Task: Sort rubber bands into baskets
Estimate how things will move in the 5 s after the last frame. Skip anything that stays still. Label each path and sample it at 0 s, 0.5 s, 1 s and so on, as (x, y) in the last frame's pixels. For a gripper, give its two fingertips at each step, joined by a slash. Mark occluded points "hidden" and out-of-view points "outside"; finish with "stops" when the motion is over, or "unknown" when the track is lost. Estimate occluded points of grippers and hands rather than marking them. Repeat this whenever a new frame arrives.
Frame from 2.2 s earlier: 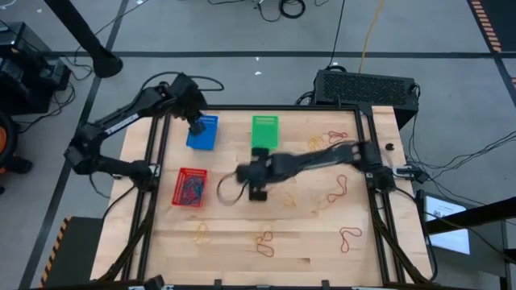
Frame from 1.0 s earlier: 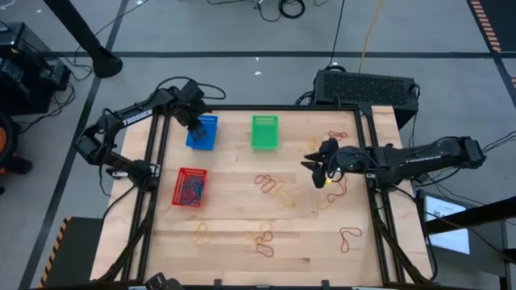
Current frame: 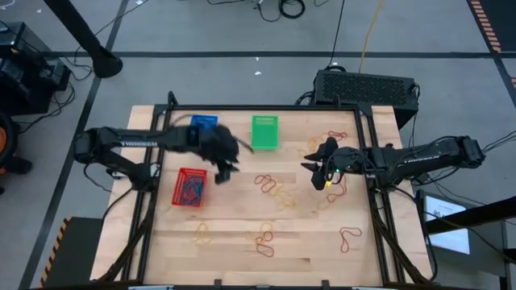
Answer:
red rubber band: (264, 244) (264, 244) (264, 244) (264, 244) (264, 244) (265, 244) (267, 243) hidden hidden (205, 131) hidden
robot's left gripper: (238, 163)/(239, 170) (261, 212)/(258, 220) (271, 231)/(267, 239) (273, 239)/(269, 247) (269, 236)/(266, 243) (272, 241)/(272, 241) (274, 237)/(274, 237) (239, 167)/(239, 167) (203, 117)/(203, 117) (198, 117)/(198, 117) (201, 127)/(204, 130)

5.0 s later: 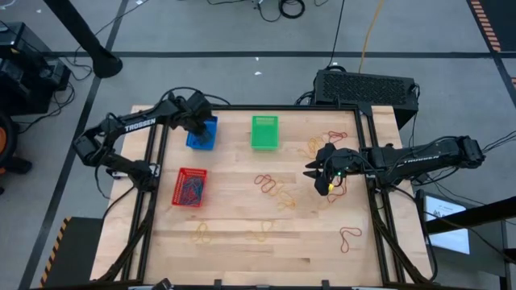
red rubber band: (349, 238) (349, 238) (349, 238) (349, 238) (349, 239) (348, 240) (347, 240) (343, 239) hidden (263, 218) (265, 214)
robot's left gripper: (201, 127)/(204, 130) (213, 131)/(215, 135) (239, 152)/(239, 158) (240, 164)/(239, 170) (238, 169)/(238, 176) (238, 173)/(237, 180) (237, 174)/(236, 180) (240, 178)/(239, 184) (259, 204)/(256, 210) (268, 205)/(265, 211) (268, 206)/(265, 212)
robot's right gripper: (303, 173)/(305, 167) (303, 173)/(305, 167) (309, 197)/(310, 194) (318, 225)/(321, 223) (340, 230)/(346, 226) (341, 233)/(345, 228) (345, 238)/(346, 238) (321, 240)/(321, 240) (279, 229)/(279, 229) (267, 214)/(267, 214) (266, 209)/(266, 209)

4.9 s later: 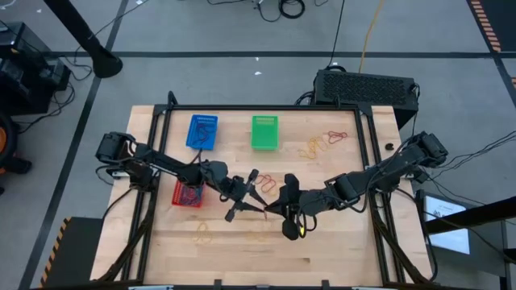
red rubber band: (265, 213) (263, 214) (248, 193) (229, 167) (210, 141) (205, 137) (203, 137) (202, 137) hidden hidden hidden
robot's left gripper: (268, 206)/(264, 212) (267, 207)/(267, 207) (257, 178)/(257, 178) (210, 119)/(210, 119) (203, 114)/(203, 114) (200, 121)/(202, 124) (194, 120)/(198, 123) (198, 125)/(201, 128) (213, 136)/(215, 139) (225, 142)/(227, 146) (231, 141)/(233, 145)
robot's right gripper: (266, 209)/(266, 209) (266, 209)/(266, 209) (275, 207)/(276, 201) (277, 186)/(279, 179) (283, 180)/(284, 173) (285, 176)/(287, 170) (284, 176)/(285, 170) (290, 179)/(291, 173) (321, 144)/(325, 140) (334, 141)/(337, 137) (341, 140)/(342, 136)

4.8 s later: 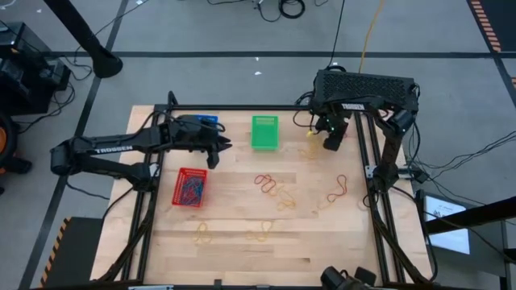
red rubber band: (337, 137) hidden hidden (293, 161) (288, 171) (281, 184) (280, 184) (278, 184) (272, 178) hidden hidden
robot's left gripper: (230, 141)/(232, 145) (231, 142)/(233, 146) (236, 155)/(237, 160) (264, 171)/(264, 176) (275, 182)/(272, 196) (281, 173)/(280, 189) (280, 174)/(279, 189) (279, 180)/(279, 181) (277, 177)/(277, 177) (239, 140)/(239, 140) (205, 114)/(205, 114)
robot's right gripper: (340, 142)/(342, 138) (340, 135)/(340, 135) (330, 135)/(330, 135) (299, 160)/(299, 160) (289, 177)/(289, 177) (284, 185)/(284, 185) (281, 184)/(281, 184) (280, 183)/(280, 183) (280, 183)/(280, 182) (281, 179)/(281, 174) (281, 180)/(281, 174)

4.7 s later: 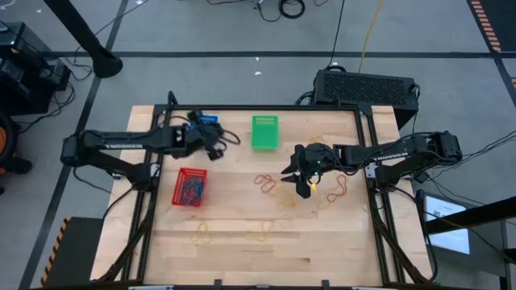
red rubber band: (338, 188) (338, 188) (338, 188) (338, 188) (338, 188) (338, 189) (337, 189) hidden (275, 178) (272, 179) (269, 176)
robot's left gripper: (219, 127)/(219, 127) (202, 114)/(202, 114) (202, 124)/(203, 127) (211, 127)/(215, 134) (229, 138)/(231, 146) (229, 138)/(231, 146) (229, 138)/(231, 146) (238, 145)/(239, 154) (269, 167)/(267, 176) (279, 171)/(277, 180) (278, 176)/(278, 177)
robot's right gripper: (281, 179)/(281, 174) (281, 180)/(281, 174) (296, 186)/(296, 181) (332, 190)/(335, 185) (341, 180)/(345, 176) (337, 183)/(340, 181) (328, 179)/(328, 179) (298, 174)/(298, 174) (276, 174)/(276, 174) stops

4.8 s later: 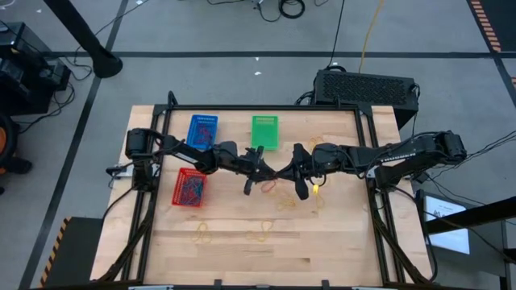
red rubber band: (272, 180) (264, 169) (256, 157) (239, 144) (206, 128) (207, 131) stops
robot's left gripper: (279, 175)/(278, 179) (278, 177)/(278, 177) (273, 166)/(273, 166) (231, 133)/(231, 133) (199, 115)/(199, 116) (199, 120)/(200, 121) (196, 125)/(199, 130) (242, 157)/(242, 163) (266, 174)/(266, 180) (267, 173)/(268, 178) (264, 177)/(265, 180)
robot's right gripper: (275, 175)/(275, 175) (275, 175)/(275, 175) (282, 180)/(282, 174) stops

